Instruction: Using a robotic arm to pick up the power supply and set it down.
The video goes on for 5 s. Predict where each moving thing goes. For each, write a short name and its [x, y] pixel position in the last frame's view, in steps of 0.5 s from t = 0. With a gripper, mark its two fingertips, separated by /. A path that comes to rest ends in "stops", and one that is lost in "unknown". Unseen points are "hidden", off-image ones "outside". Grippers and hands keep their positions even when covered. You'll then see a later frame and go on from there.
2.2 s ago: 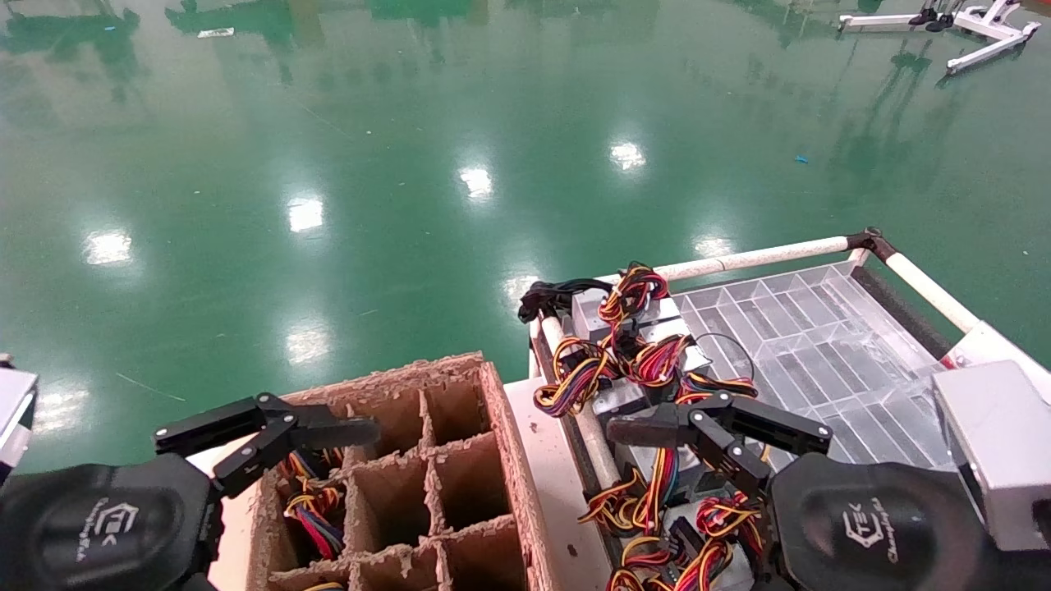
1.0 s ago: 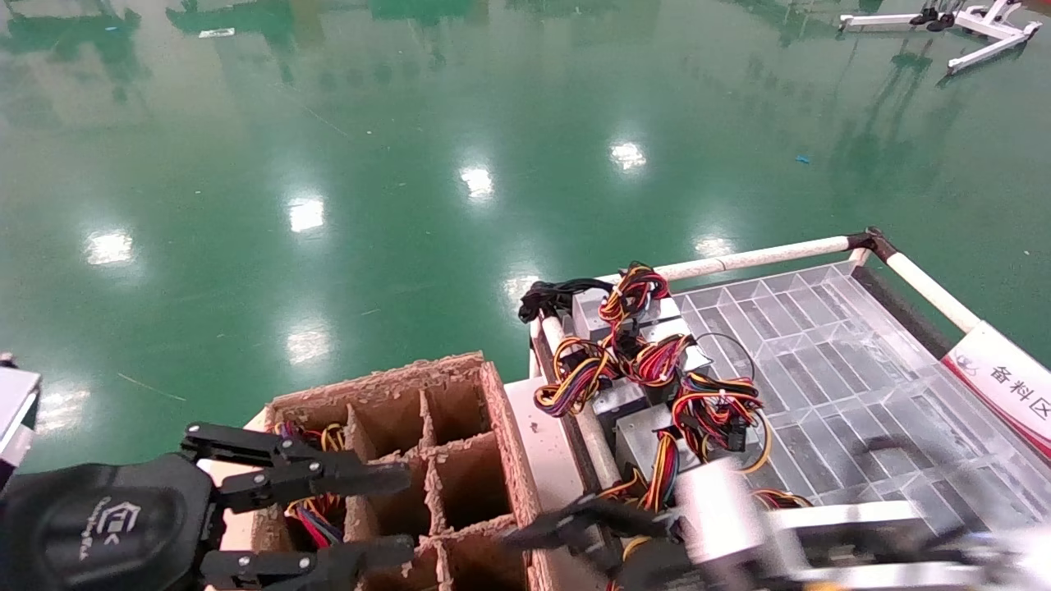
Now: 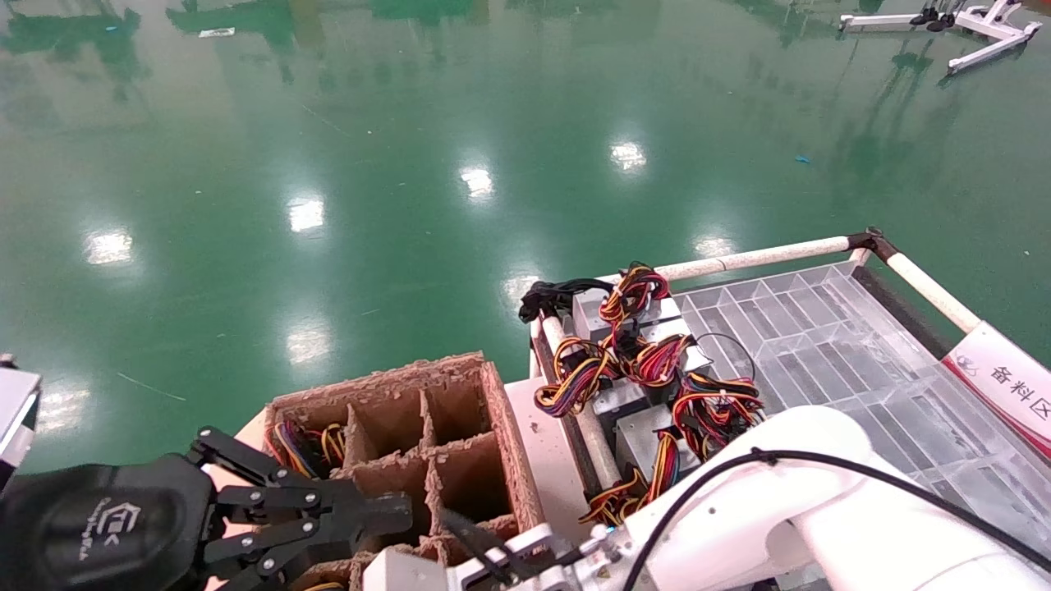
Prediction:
gray power supply with colored cables: hidden hidden hidden hidden [273, 578] [304, 571] [388, 547] [537, 430] [631, 307] [682, 241] [718, 235]
robot's left gripper: [409, 513]/[409, 504] [408, 520]/[408, 497] [402, 555]/[402, 468] outside/[386, 440] outside/[377, 430] stops
robot's right gripper: outside outside outside outside outside outside [446, 529]/[447, 520] [567, 361]/[568, 354] [635, 210]/[637, 204] [684, 128]/[686, 123] [726, 143]/[727, 138]

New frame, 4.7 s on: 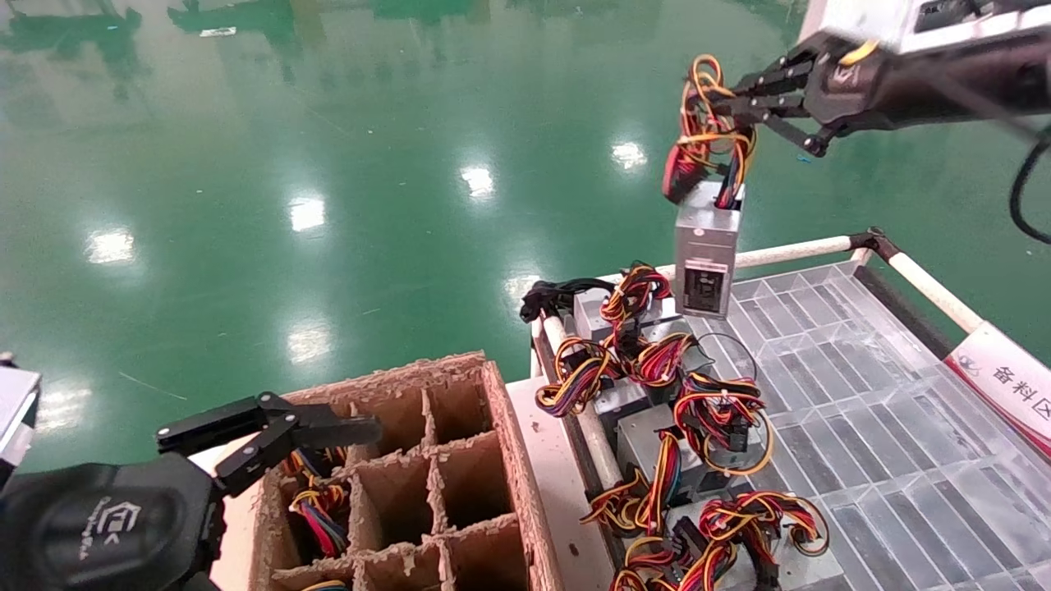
gray power supply with colored cables: [706, 222] [727, 244] [722, 266] [701, 281] [712, 290] [719, 292] [717, 292] [711, 304] [704, 312] stops
robot's right gripper: [705, 130]/[707, 125] [733, 153]/[734, 148] [716, 192]/[716, 188] [687, 229]/[687, 225] [707, 245]/[708, 242] [732, 238]/[732, 235] [736, 226]/[736, 223] [718, 237]/[718, 233] [701, 249]/[701, 245] [705, 249]/[704, 238] [715, 247]/[714, 213]

